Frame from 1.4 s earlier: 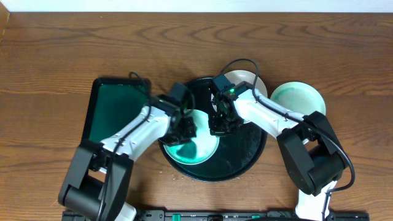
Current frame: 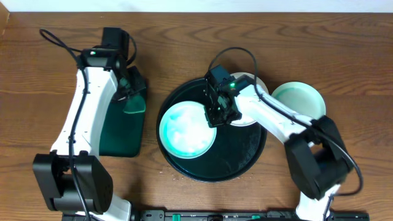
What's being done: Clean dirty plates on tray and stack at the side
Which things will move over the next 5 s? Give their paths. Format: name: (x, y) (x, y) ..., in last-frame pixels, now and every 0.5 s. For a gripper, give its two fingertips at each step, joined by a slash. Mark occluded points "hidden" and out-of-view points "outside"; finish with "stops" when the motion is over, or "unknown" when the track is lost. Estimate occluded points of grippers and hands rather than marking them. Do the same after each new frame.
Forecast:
light green plate: (187, 130) (189, 121) (190, 112) (198, 106) (233, 106) (268, 106) (297, 107) stops
white plate: (241, 99) (241, 99) (241, 99) (241, 99) (241, 99) (241, 99) (241, 99) (241, 99) (238, 100) (226, 109) (211, 120)
robot's right gripper: (214, 122)/(214, 122) (218, 100)/(218, 100) (210, 102)/(210, 102) (222, 100)/(222, 100) (283, 78)/(283, 78) (335, 105)/(335, 105) (321, 109)/(329, 114) (271, 72)/(283, 72) (263, 95)/(263, 95) (235, 101)/(235, 101) (229, 110)/(237, 107)

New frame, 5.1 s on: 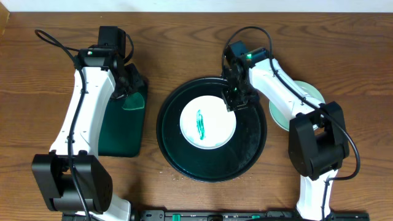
green sponge: (133, 98) (148, 102) (163, 106) (189, 124) (207, 126) (192, 126) (194, 126) (197, 125) (200, 125) (205, 132) (202, 127)
robot's left gripper: (128, 90)/(129, 90) (135, 90)/(137, 90) (159, 96)/(161, 96) (192, 118)/(193, 117) (212, 119)/(213, 119) (188, 121)/(189, 121) (197, 124)/(198, 124) (211, 122)/(212, 121) (194, 119)/(195, 119) (210, 129)/(211, 129) (203, 120)/(204, 120)
robot's right gripper: (229, 110)/(237, 108) (232, 120)/(237, 120) (233, 120)/(233, 120) (233, 120)/(233, 120) (232, 120)/(232, 120) (232, 120)/(232, 120) stops

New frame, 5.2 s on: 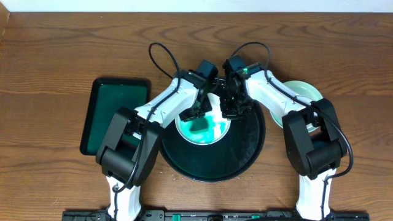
green sponge: (198, 122) (197, 121) (196, 119) (190, 117) (159, 107) (125, 97) (120, 99) stops
white plate: (203, 118) (202, 119) (202, 119) (202, 119) (202, 119) (205, 115) (210, 106) (212, 99) (211, 105) (232, 106) (272, 87)
robot's left gripper: (192, 115)/(194, 114) (185, 122)/(186, 121) (206, 120)/(207, 120) (186, 112)/(187, 112) (154, 94)/(156, 94) (117, 90)/(119, 89) (112, 90)/(113, 89) stops
robot's right gripper: (229, 119)/(229, 119) (228, 118)/(228, 118) (228, 119)/(228, 119) (228, 119)/(228, 119) (228, 119)/(228, 119) (229, 115)/(229, 115) (231, 94)/(231, 94) (223, 94)/(223, 94) (226, 97)/(226, 97) (237, 95)/(237, 95) (321, 106)/(321, 106)

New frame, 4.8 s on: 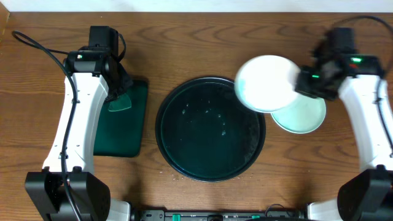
green sponge: (120, 99) (120, 100) (119, 100) (120, 103) (120, 107) stops
white plate: (268, 83) (279, 92) (291, 101) (298, 107) stops
robot's left gripper: (112, 91)/(113, 90) (112, 91)/(113, 90) (112, 93)/(113, 92) (116, 96)/(118, 95) (106, 107)/(127, 102) (86, 88)/(111, 81) (82, 89)/(108, 80) stops
robot's right gripper: (300, 89)/(300, 89) (324, 112)/(324, 112) (316, 110)/(330, 118) (280, 78)/(306, 82) (269, 82)/(296, 83) (274, 64)/(301, 64) (298, 44)/(343, 40) (301, 45)/(348, 38) (292, 65)/(335, 50) (284, 118)/(321, 108) (273, 133)/(306, 120)

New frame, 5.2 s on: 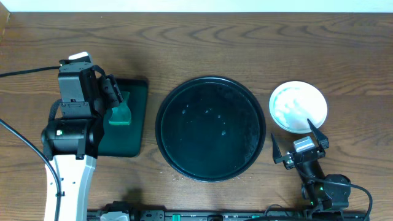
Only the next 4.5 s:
robot's left gripper: (82, 89)/(108, 81) (82, 89)/(108, 81) (82, 90)/(109, 82) (76, 108)/(103, 98) (89, 126)/(113, 118) (96, 131)/(119, 124) stops

